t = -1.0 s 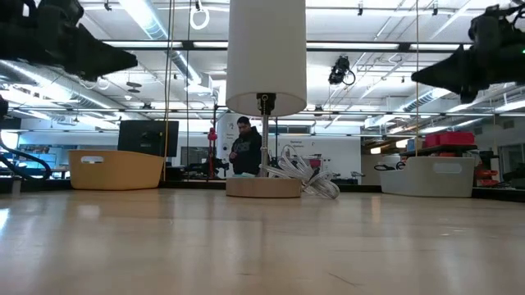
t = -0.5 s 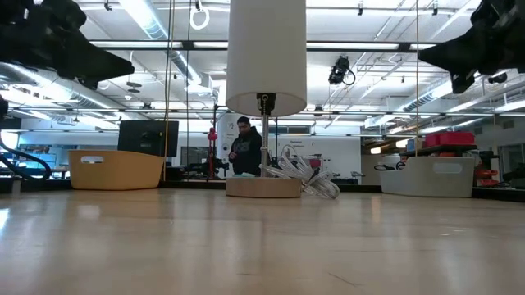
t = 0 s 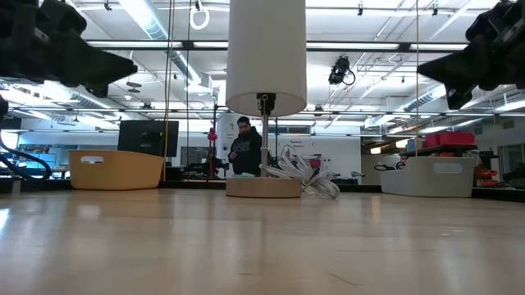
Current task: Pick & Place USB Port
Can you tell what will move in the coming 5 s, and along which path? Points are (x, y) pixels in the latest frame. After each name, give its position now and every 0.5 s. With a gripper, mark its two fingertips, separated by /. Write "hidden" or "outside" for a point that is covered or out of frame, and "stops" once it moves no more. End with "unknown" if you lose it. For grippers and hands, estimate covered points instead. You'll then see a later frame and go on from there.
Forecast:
robot's right gripper: (417, 74)/(417, 74) (422, 72)/(422, 72) (422, 71)/(422, 72) (408, 73)/(408, 73) stops

